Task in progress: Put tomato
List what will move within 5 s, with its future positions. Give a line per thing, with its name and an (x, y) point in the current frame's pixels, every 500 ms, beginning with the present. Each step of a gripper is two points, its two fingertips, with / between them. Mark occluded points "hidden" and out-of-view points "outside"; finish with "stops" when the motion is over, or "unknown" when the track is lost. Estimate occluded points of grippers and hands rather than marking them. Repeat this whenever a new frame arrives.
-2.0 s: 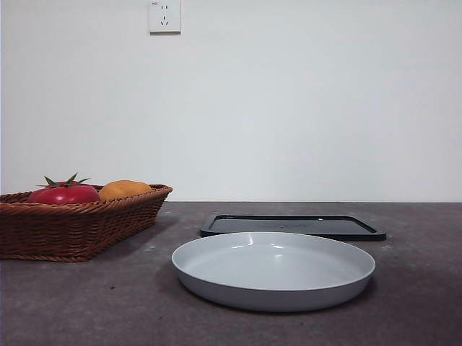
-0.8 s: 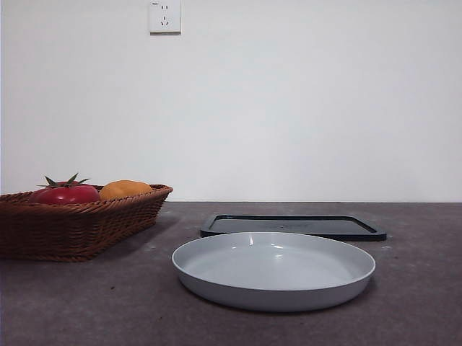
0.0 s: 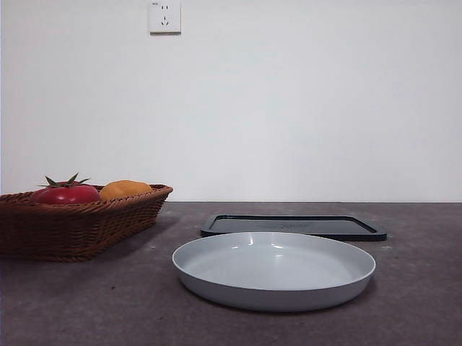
red tomato: (65, 210) (65, 210) (65, 210) (65, 210) (65, 210) (65, 210) (67, 203) (76, 167) (123, 114) (205, 123) (253, 194)
left gripper: outside outside (5, 64)/(51, 39) (27, 134)/(88, 114) (40, 180)/(99, 170) (40, 200)/(101, 197) (40, 200)/(101, 199) (48, 163)/(108, 163) (92, 114)/(153, 105) (173, 122)/(238, 109) (221, 186)/(289, 186)

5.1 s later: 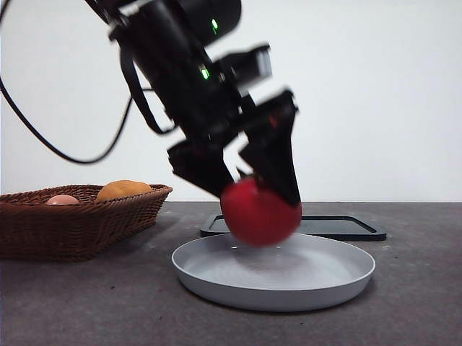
red tomato: (261, 211) (267, 234) (275, 236) (275, 236) (278, 234) (276, 234) (275, 235) (278, 235) (276, 234) (276, 234) (274, 226)
left gripper: (228, 200)/(297, 205) (233, 220)/(303, 229) (230, 186)/(291, 182) (137, 72)/(192, 46) (65, 27)/(117, 0) (43, 22)/(93, 0) (45, 21)/(95, 0) (50, 20)/(99, 0) stops
right gripper: outside outside outside outside outside outside outside (331, 30)/(373, 84) (269, 139)/(319, 161) (245, 208)/(302, 210) (241, 235)/(303, 227)

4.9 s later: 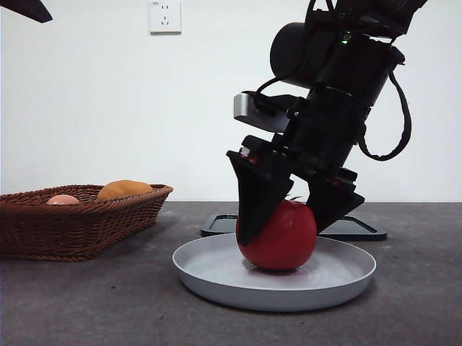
red tomato: (276, 234) (263, 194) (278, 186) (281, 203) (283, 206) stops
right gripper: (242, 244)/(305, 236) (236, 201)/(295, 192) (257, 193)/(301, 186) (262, 209)/(303, 202) (264, 171)/(309, 174) (325, 52)/(367, 62) outside outside outside outside outside

